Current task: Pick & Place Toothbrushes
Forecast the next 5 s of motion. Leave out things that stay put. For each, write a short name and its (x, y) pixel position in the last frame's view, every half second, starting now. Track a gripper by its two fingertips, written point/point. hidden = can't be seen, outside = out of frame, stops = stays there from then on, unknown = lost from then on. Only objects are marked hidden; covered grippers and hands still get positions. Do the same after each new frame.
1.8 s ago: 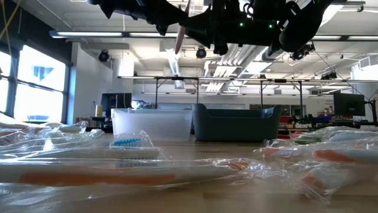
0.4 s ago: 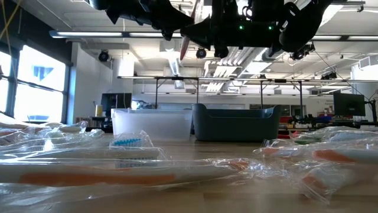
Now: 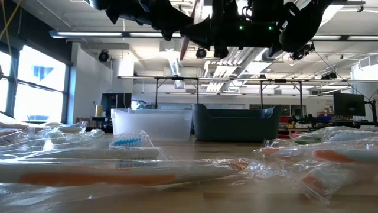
wrapped pink and white toothbrush: (189, 28) (188, 28) (190, 33) (200, 43) (210, 53) (220, 63) hidden hidden hidden hidden hidden
robot's left gripper: (194, 26)/(193, 23) (195, 28)/(192, 20) (171, 23)/(168, 13) (152, 23)/(148, 15) (137, 26)/(137, 26) (118, 25)/(118, 25) (114, 27)/(114, 27) (114, 27)/(114, 27) (114, 27)/(114, 27) stops
robot's right gripper: (181, 31)/(181, 32) (180, 31)/(181, 32) (182, 39)/(182, 39) (186, 47)/(187, 48) (215, 55)/(216, 55) (220, 75)/(221, 75) (226, 108)/(226, 108) (228, 112)/(230, 112) (226, 104)/(228, 103) (221, 62)/(222, 63) (224, 41)/(224, 43)

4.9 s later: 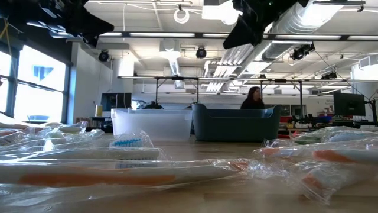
robot's left gripper: (114, 28)/(114, 28) (112, 32)/(112, 31) (119, 40)/(119, 40) (125, 53)/(125, 53) (129, 41)/(129, 41) (122, 54)/(122, 54) (127, 40)/(127, 40) (128, 43)/(128, 43) (129, 47)/(129, 47) stops
robot's right gripper: (224, 44)/(224, 46) (222, 44)/(222, 45) (225, 29)/(225, 29) (231, 29)/(231, 29) (231, 24)/(231, 24) (231, 31)/(231, 31) (231, 30)/(231, 30) (230, 29)/(230, 29) (238, 37)/(238, 37) (286, 69)/(286, 69) (303, 80)/(304, 80)

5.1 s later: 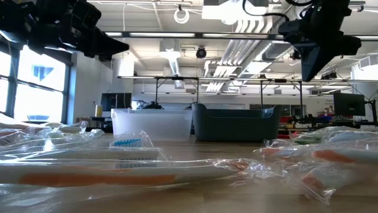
robot's right gripper: (307, 83)/(308, 83) (305, 100)/(317, 100) (317, 116)/(327, 114) (317, 130)/(327, 128) (312, 128)/(322, 127) (318, 139)/(329, 137) (323, 140)/(334, 138) (327, 141)/(338, 139) (315, 132)/(325, 132) (325, 133)/(336, 131) (324, 132)/(335, 131)

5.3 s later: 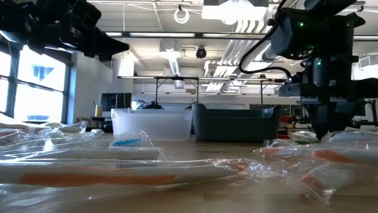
wrapped blue and white toothbrush: (333, 135) (331, 136) (330, 131) (329, 118) (326, 102) (293, 79) (263, 75) (242, 81) (232, 99) (228, 111) (231, 116)
robot's right gripper: (323, 140)/(335, 139) (330, 144)/(342, 142) (335, 148)/(340, 147) (344, 141)/(344, 141) (325, 105)/(325, 105) (294, 81)/(294, 81) (260, 75)/(260, 75) (245, 90)/(246, 90) (237, 106)/(238, 106) (238, 119)/(238, 119) (241, 125)/(242, 125)

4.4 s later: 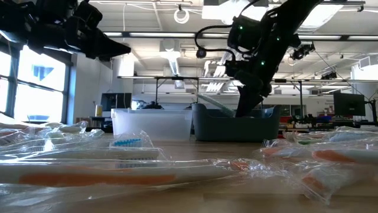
wrapped blue and white toothbrush: (228, 111) (230, 115) (232, 119) hidden hidden hidden hidden hidden hidden hidden hidden
robot's right gripper: (238, 118)/(239, 118) (240, 123)/(240, 123) (241, 127)/(242, 127) (238, 119)/(241, 119) (235, 78)/(237, 81) (252, 66)/(253, 68) (281, 78)/(282, 78) (297, 86)/(298, 86) (306, 91)/(307, 91) (312, 98)/(313, 98) (315, 102)/(316, 102)

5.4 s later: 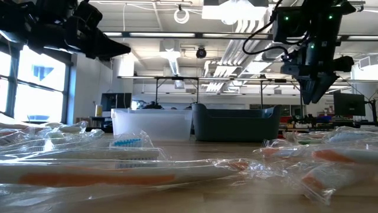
wrapped red and white toothbrush: hidden hidden hidden hidden hidden hidden (348, 133) (357, 129) (337, 108) (289, 89) (243, 76)
robot's right gripper: (309, 105)/(316, 103) (315, 114)/(323, 112) (318, 119)/(329, 116) (321, 127)/(331, 124) (324, 138)/(332, 133) (322, 139)/(330, 135) (326, 137)/(327, 136) (334, 135)/(334, 135) (311, 114)/(312, 114) (262, 82)/(263, 81) (222, 64)/(223, 64)

